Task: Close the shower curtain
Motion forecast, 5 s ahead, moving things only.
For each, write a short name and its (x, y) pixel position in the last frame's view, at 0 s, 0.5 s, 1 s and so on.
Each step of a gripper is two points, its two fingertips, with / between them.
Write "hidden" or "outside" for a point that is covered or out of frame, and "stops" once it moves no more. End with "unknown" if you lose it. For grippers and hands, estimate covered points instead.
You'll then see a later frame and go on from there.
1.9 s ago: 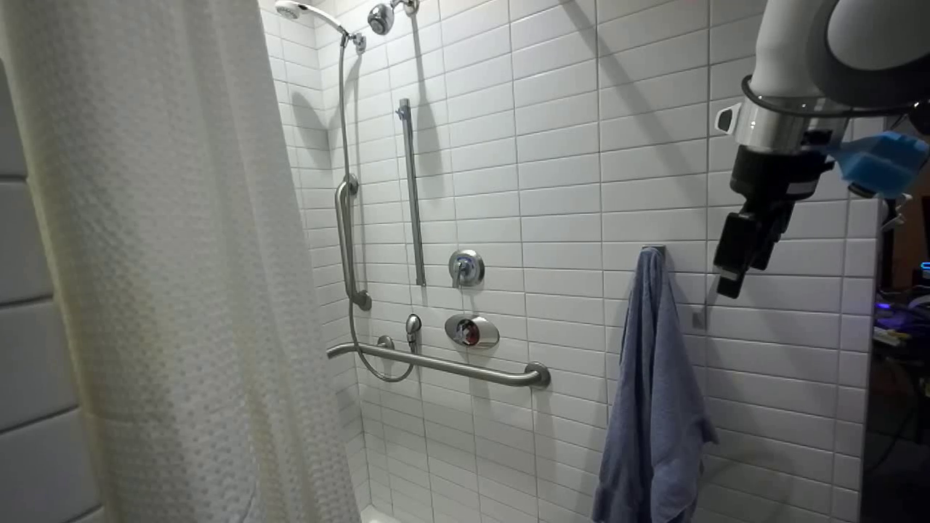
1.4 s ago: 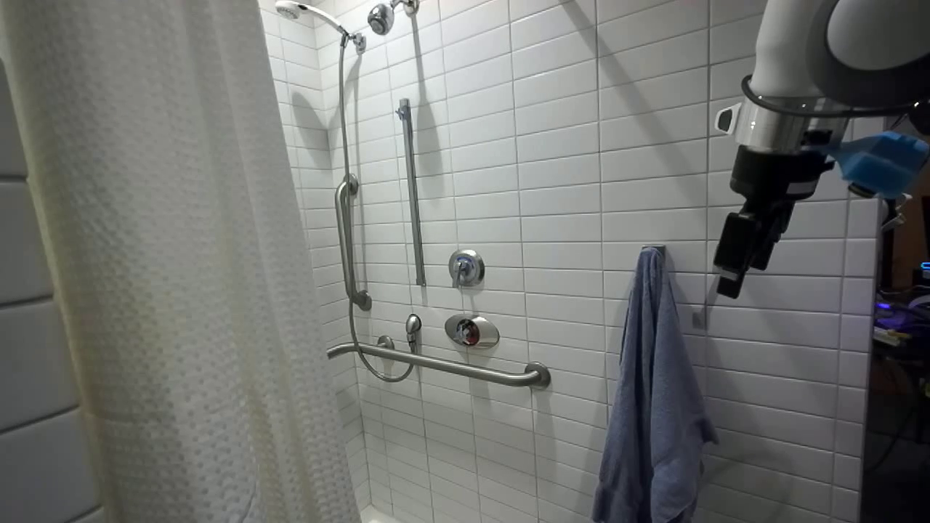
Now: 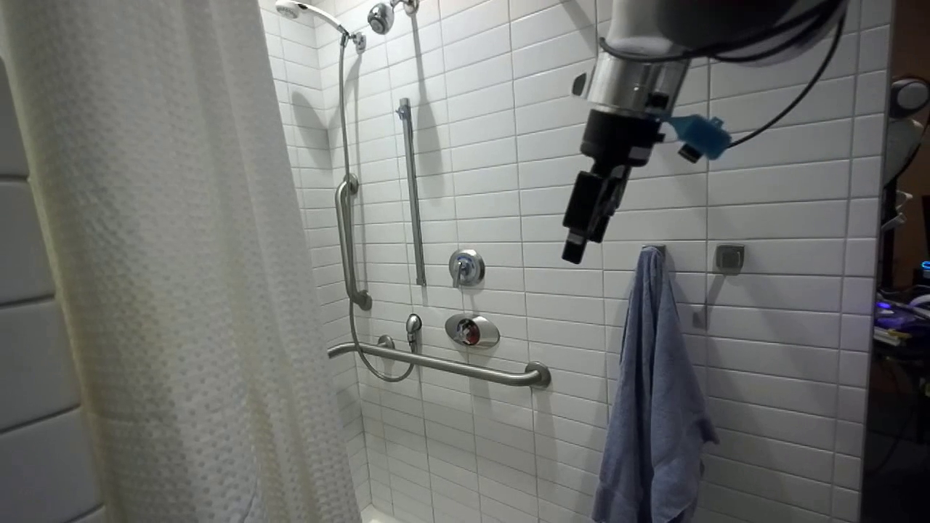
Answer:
gripper: (587, 247)/(567, 265) (476, 232)/(449, 242) (430, 236)/(404, 238) (430, 236)/(405, 238) (442, 228)/(438, 224) (442, 214)/(469, 210) (455, 212)/(508, 209) (458, 213)/(511, 208) (437, 222)/(489, 219) (400, 225)/(451, 227) (343, 223)/(398, 229)

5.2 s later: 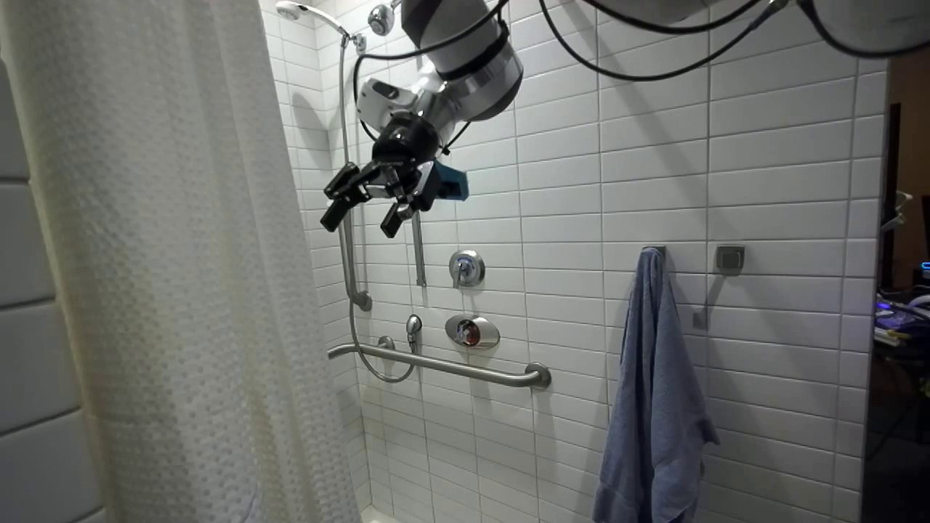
white shower curtain: (186, 261) (186, 261) (186, 261) (186, 261) (186, 261) (187, 261) (187, 261) (189, 261) (193, 262) (199, 264) (207, 264)
gripper: (328, 229)/(384, 235) (282, 245)/(343, 252) (250, 256)/(313, 257) (244, 248)/(300, 243) (235, 268)/(281, 269) (236, 283)/(263, 284) (251, 279)/(252, 279) (264, 276)/(265, 276) (282, 271)/(282, 271) (310, 261)/(310, 261) (338, 254)/(338, 254)

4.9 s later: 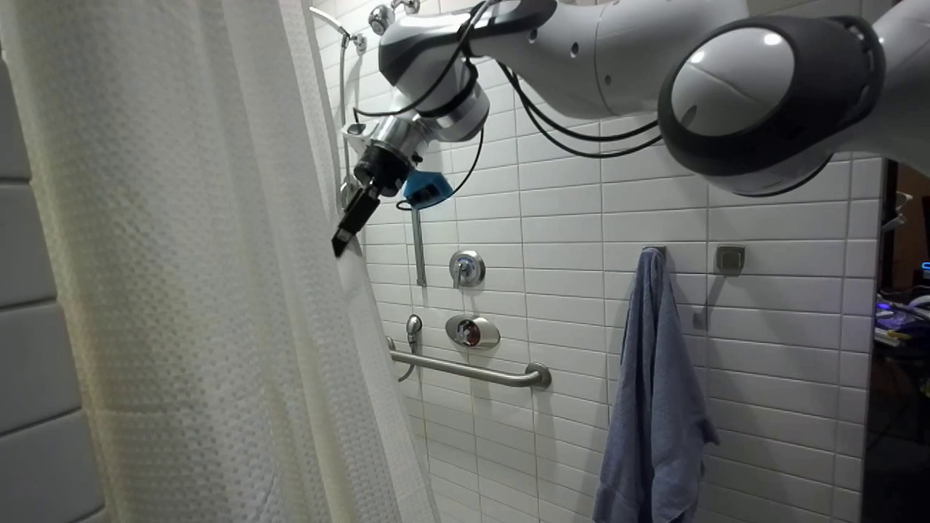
white shower curtain: (203, 264) (216, 263) (222, 262) (230, 261) (236, 261) (238, 261) (238, 261) (238, 261) (243, 261) (257, 260) (276, 261)
gripper: (330, 255)/(331, 255) (358, 247)/(359, 247) (382, 242)/(382, 242) (397, 240)/(397, 240) (408, 239)/(407, 239) (411, 238)/(411, 238) (412, 238)/(412, 238) (412, 238)/(412, 238) (421, 239)/(420, 239) (446, 231)/(445, 232) (480, 222)/(480, 222)

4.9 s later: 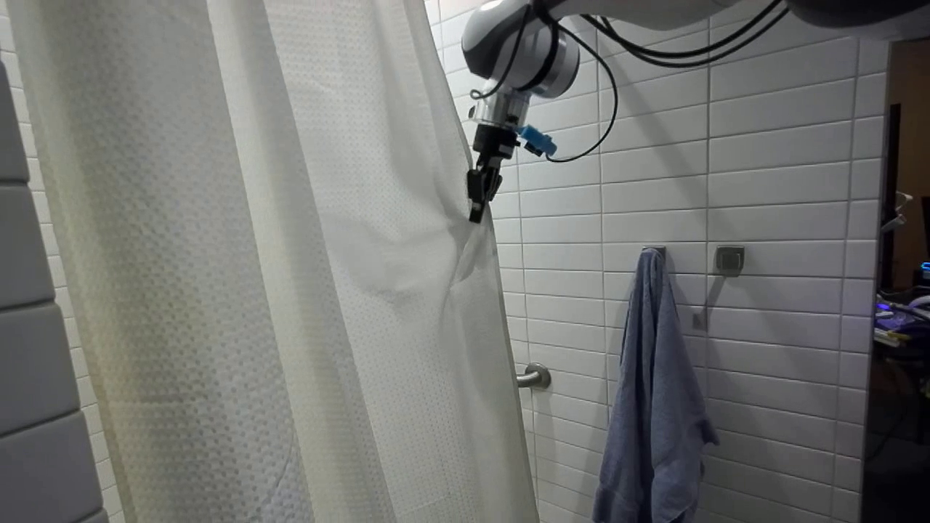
white shower curtain: (273, 261) (296, 261) (321, 262) (342, 263) stops
gripper: (475, 223)/(475, 224) (518, 220)/(518, 220) (576, 217)/(576, 217) (607, 211)/(607, 211) stops

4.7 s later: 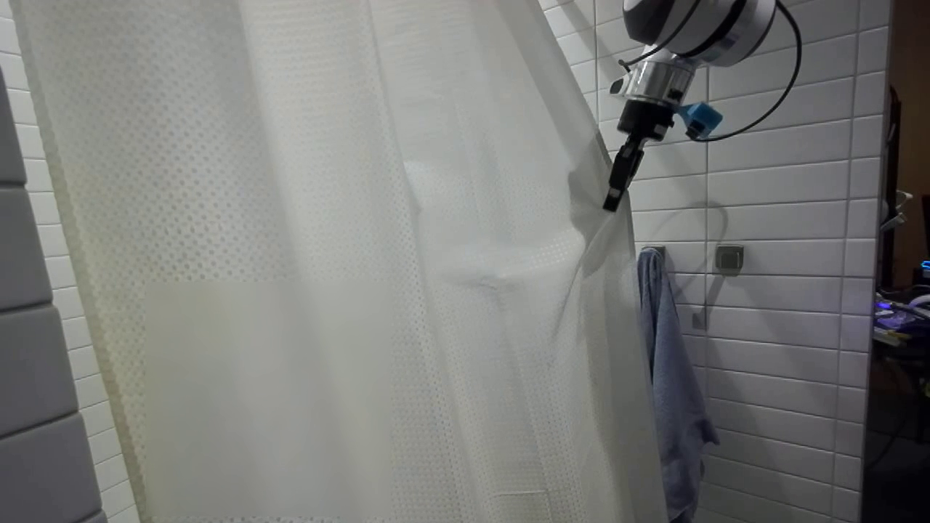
white shower curtain: (347, 261) (347, 261) (347, 261) (342, 261) (326, 261) (309, 260) (300, 258) (315, 257) (336, 256) (347, 256) (354, 256)
gripper: (609, 214)/(608, 214) (609, 214)/(608, 214) (608, 214)/(608, 214) (602, 216)/(602, 216) (572, 225)/(572, 225) (553, 226)/(553, 226) (532, 228)/(532, 228) (540, 222)/(540, 222) (556, 219)/(556, 219) (564, 219)/(564, 219) (566, 218)/(566, 218)

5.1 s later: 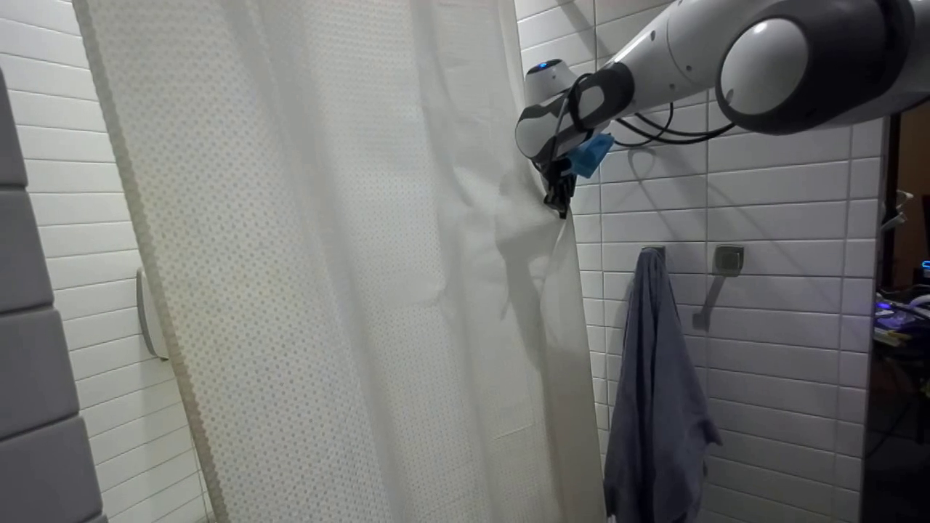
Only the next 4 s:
white shower curtain: (356, 256) (355, 256) (341, 254) (331, 253) (321, 251) stops
gripper: (566, 218)/(566, 218) (568, 216)/(565, 220) (575, 204)/(563, 219) (589, 189)/(570, 209) (601, 186)/(579, 208) (612, 182)/(587, 206) (620, 197)/(589, 213) (641, 209)/(604, 216) (665, 223)/(625, 225)

